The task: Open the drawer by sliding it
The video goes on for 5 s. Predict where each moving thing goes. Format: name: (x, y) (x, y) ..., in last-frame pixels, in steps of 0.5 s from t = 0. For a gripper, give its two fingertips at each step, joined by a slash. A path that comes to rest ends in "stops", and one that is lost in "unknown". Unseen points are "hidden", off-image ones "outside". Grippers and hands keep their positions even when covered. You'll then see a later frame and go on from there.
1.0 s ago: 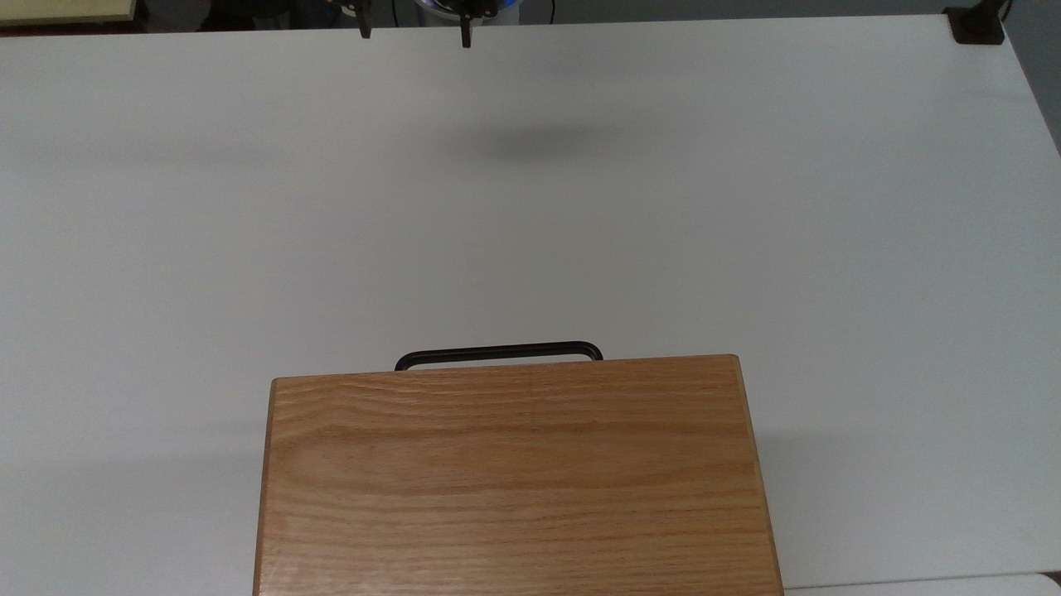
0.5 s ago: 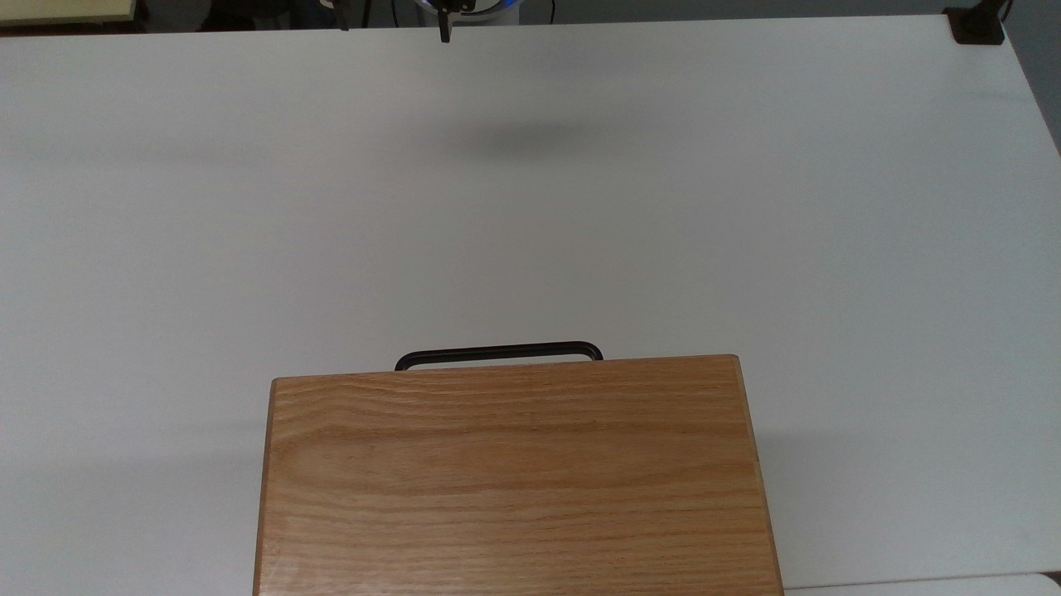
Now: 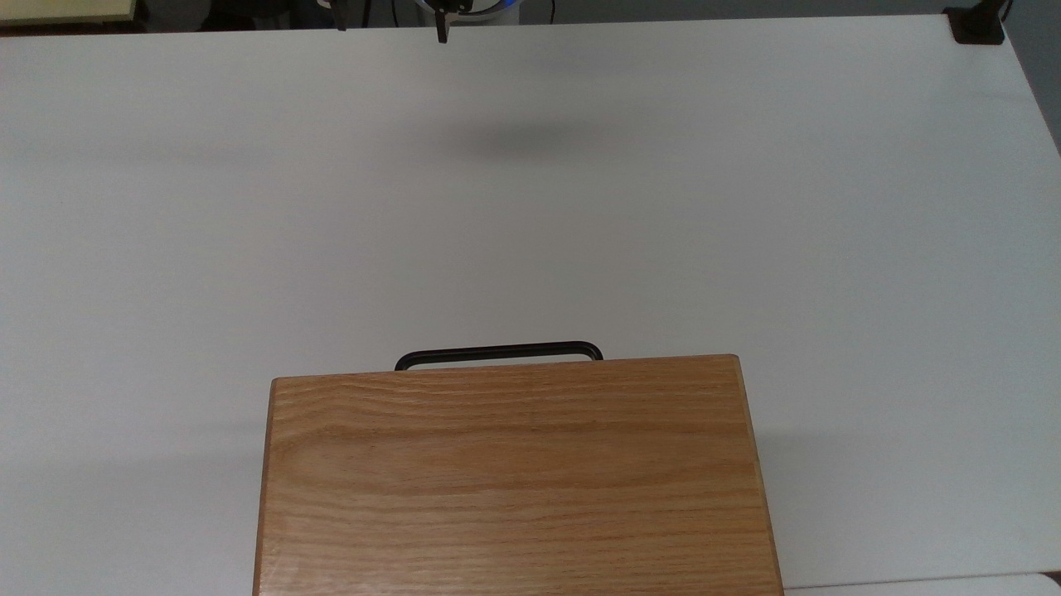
wooden drawer with black handle: (514, 523) (514, 523) (514, 523) (514, 523) (514, 523) (514, 517) (509, 437) (504, 333) (502, 298) (501, 276) (501, 273)
gripper: (350, 29)/(441, 39) (382, 70)/(474, 80) (420, 172)/(464, 211) (461, 273)/(467, 303) (476, 338)/(481, 368) (482, 376)/(484, 384) (479, 304)/(482, 310) (478, 209)/(480, 212) (479, 178)/(483, 183) (469, 110)/(507, 140) (424, 15)/(496, 37)

